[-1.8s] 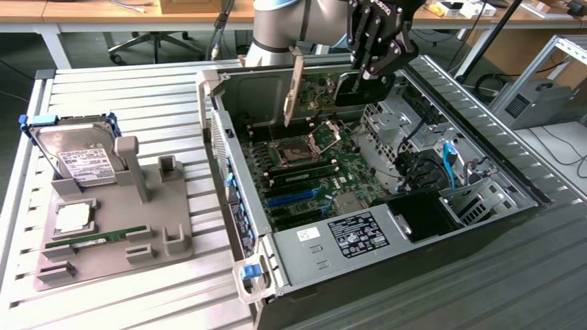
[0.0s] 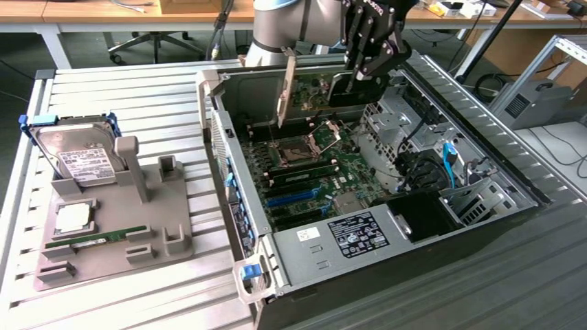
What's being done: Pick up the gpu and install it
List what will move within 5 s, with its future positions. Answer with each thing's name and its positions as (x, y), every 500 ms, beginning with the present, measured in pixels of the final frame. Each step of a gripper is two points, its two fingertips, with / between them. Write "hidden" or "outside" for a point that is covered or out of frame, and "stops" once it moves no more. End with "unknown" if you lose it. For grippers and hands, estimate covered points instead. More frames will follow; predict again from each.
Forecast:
graphics card: (329, 92) (326, 96) (323, 100) (320, 104) (317, 108) (316, 110) (316, 111) stops
gripper: (349, 77)/(354, 85) (342, 77)/(347, 85) (338, 80)/(343, 88) (335, 90)/(340, 98) (335, 92)/(340, 100) (334, 95)/(339, 103) (334, 96)/(338, 104) stops

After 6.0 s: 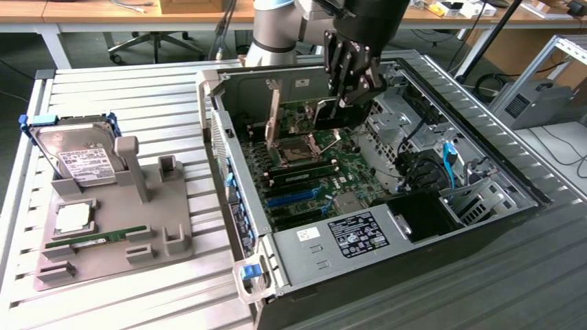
graphics card: (315, 116) (314, 120) (313, 123) (312, 126) (311, 129) (311, 132) (310, 134) (310, 137) (311, 141) (313, 145) (313, 147)
gripper: (334, 102)/(338, 110) (332, 106)/(337, 114) (331, 109)/(336, 117) (330, 112)/(335, 120) (330, 115)/(334, 123) (329, 117)/(333, 125) (328, 121)/(332, 129) (327, 123)/(331, 131) (329, 127)/(334, 135) (332, 130)/(336, 139) (332, 132)/(336, 140)

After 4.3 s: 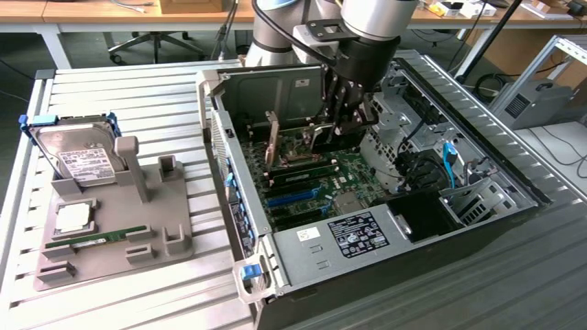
graphics card: (313, 143) (313, 146) (314, 148) (313, 150) (312, 152) (311, 154) (310, 157) (309, 160) (308, 164) (307, 167) (305, 170)
gripper: (331, 129)/(335, 137) (332, 132)/(336, 140) (332, 132)/(336, 140) (331, 135)/(335, 143) (330, 138)/(334, 146) (329, 139)/(334, 147) (328, 142)/(332, 150) (327, 147)/(331, 155) (326, 150)/(330, 158) (324, 153)/(328, 161) (322, 155)/(326, 163)

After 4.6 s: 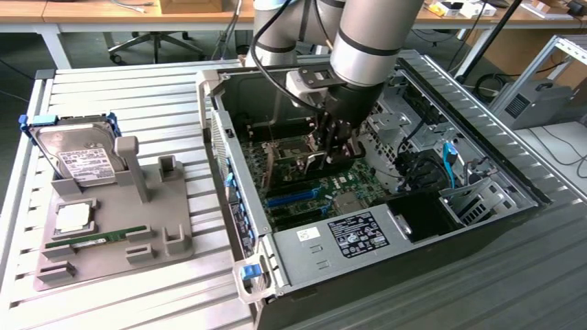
graphics card: (306, 168) (305, 170) (304, 171) (303, 173) (301, 175) (300, 176) (299, 177) (298, 178) (297, 179) (295, 179) (293, 180)
gripper: (324, 154)/(327, 162) (322, 155)/(325, 163) (320, 157)/(324, 165) (321, 159)/(325, 167) (320, 160)/(324, 168) (318, 162)/(322, 170) (316, 164)/(320, 172) (315, 166)/(318, 174) (314, 167)/(318, 175) stops

